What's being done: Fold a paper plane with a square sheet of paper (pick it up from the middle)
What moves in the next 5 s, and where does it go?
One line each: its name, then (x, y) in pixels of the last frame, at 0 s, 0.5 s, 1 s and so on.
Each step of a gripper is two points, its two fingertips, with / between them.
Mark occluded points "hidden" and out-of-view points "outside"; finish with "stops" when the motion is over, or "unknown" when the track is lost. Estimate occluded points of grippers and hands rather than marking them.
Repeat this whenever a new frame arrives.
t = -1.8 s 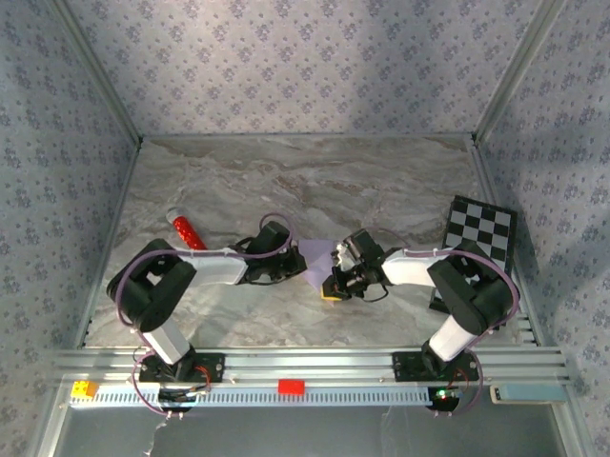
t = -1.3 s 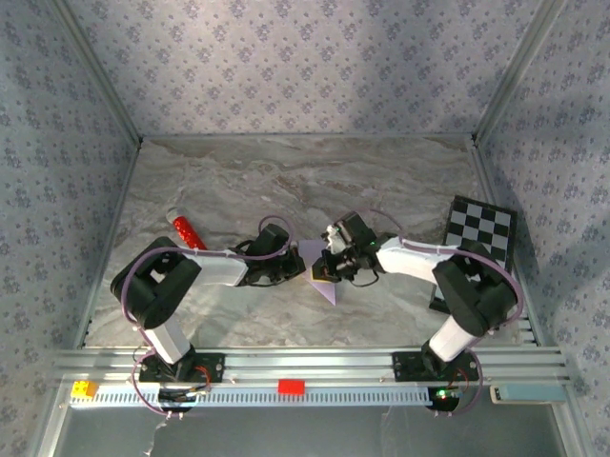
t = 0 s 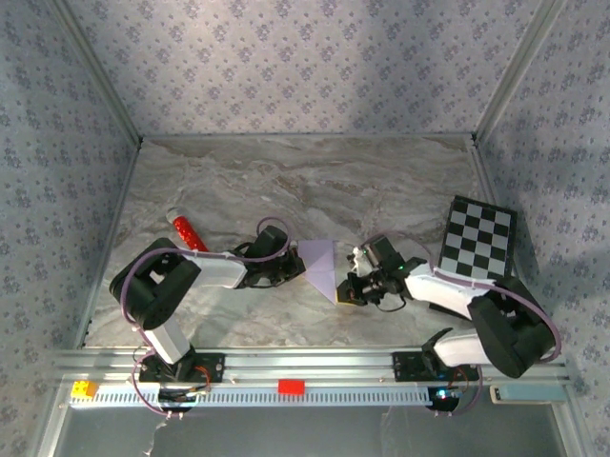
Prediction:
robot's left gripper: (303, 269)/(303, 269) (299, 270)/(301, 269) (315, 272)/(317, 271) (304, 272)/(305, 271) (292, 266)/(295, 265) (285, 266)/(290, 263) (285, 265)/(291, 261) (286, 265)/(295, 258) (295, 261)/(304, 252) (303, 257)/(308, 251) (305, 250)/(306, 249)
robot's right gripper: (336, 300)/(337, 300) (329, 294)/(329, 294) (332, 293)/(332, 293) (332, 293)/(332, 293) (333, 286)/(335, 286) (335, 272)/(343, 274) (330, 270)/(336, 272) (330, 267)/(331, 267) (333, 263)/(333, 263) (336, 261)/(336, 262) (338, 265)/(342, 267)

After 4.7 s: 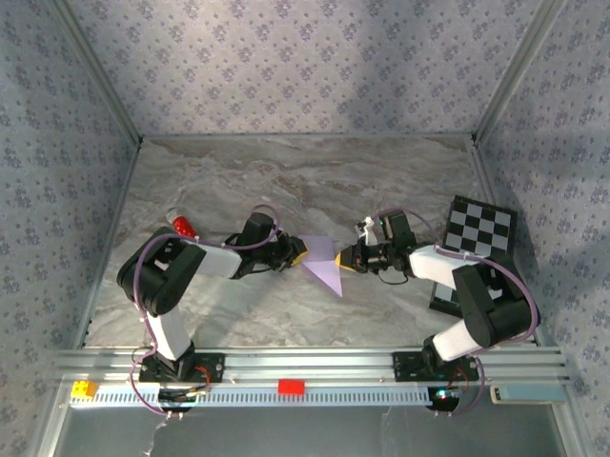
purple folded paper: (319, 260) (314, 260) (305, 258) (299, 257) (298, 257) (296, 258) (295, 258) stops
robot's left gripper: (305, 254)/(308, 251) (300, 248)/(301, 247) (292, 244)/(292, 243) (292, 246)/(293, 245) (292, 246)/(293, 245) (292, 246)/(294, 243) (291, 246)/(292, 245) (291, 246)/(292, 245) (291, 246)/(292, 245) (281, 246)/(289, 239) (272, 252)/(280, 244)
robot's right gripper: (336, 262)/(336, 262) (340, 262)/(347, 264) (317, 280)/(325, 273) (313, 282)/(321, 273) (308, 282)/(316, 273) (312, 278)/(315, 275) (313, 278)/(315, 275) (313, 277)/(316, 275) (313, 277)/(315, 276) (313, 278)/(313, 278) (311, 279)/(311, 279)

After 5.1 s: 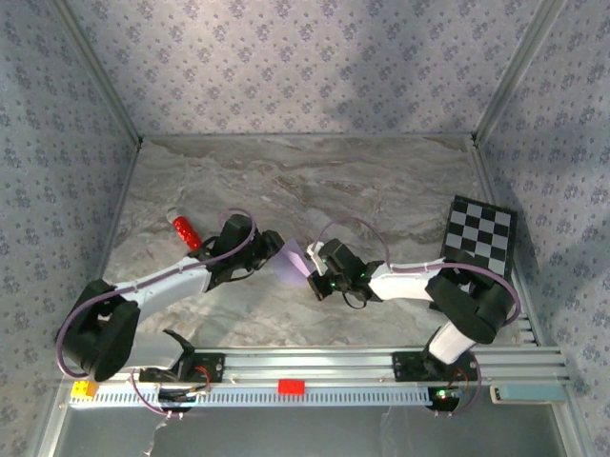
robot's left gripper: (271, 252)/(281, 242) (272, 256)/(285, 243) (277, 255)/(291, 240) (283, 251)/(293, 240) (287, 248)/(288, 246) (287, 248)/(288, 247) (287, 248)/(288, 247) (287, 248)/(288, 248) (287, 250)/(288, 248) (277, 251)/(288, 239) (277, 250)/(284, 244)

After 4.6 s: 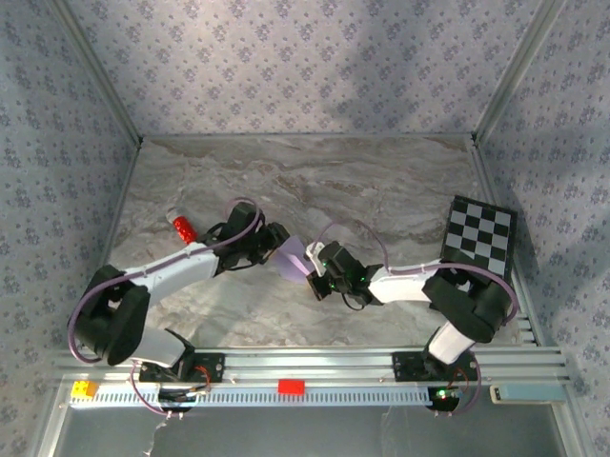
robot's left gripper: (276, 248)/(286, 237) (278, 250)/(284, 244) (285, 255)/(288, 252) (290, 257)/(291, 256) (289, 262)/(290, 261) (287, 263)/(287, 262) (288, 258)/(290, 257) (304, 250)/(305, 249) (307, 250)/(308, 249) (304, 255)/(305, 254) (304, 256)/(305, 255)

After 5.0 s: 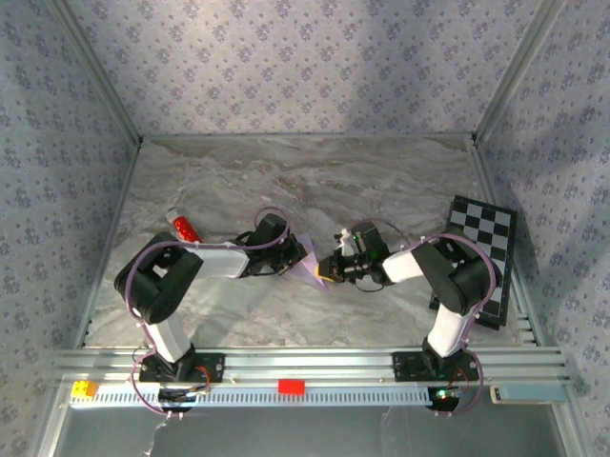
robot's right gripper: (316, 273)/(316, 273) (316, 273)/(316, 273) (316, 273)/(316, 273) (316, 273)/(316, 273) (317, 272)/(319, 273) (321, 276)/(324, 277) (323, 280)/(328, 281) (324, 281)/(328, 281) (324, 282)/(329, 282) (326, 283)/(329, 283) (327, 286)/(332, 286)

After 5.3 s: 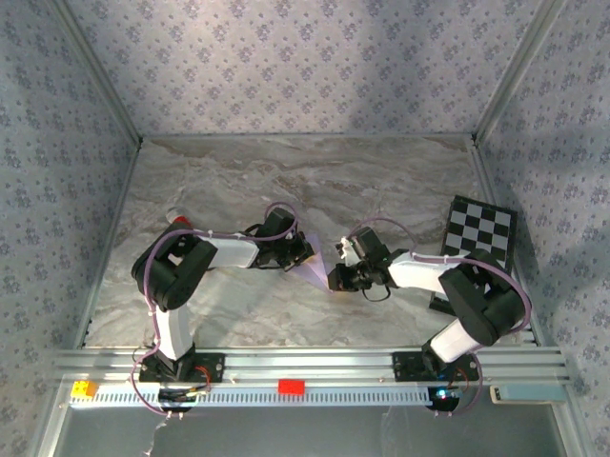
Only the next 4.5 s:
robot's right gripper: (329, 286)/(332, 286) (332, 289)/(334, 289) (334, 288)/(340, 289) (317, 272)/(317, 272) (323, 265)/(329, 267) (322, 269)/(327, 272) (319, 271)/(322, 273) stops

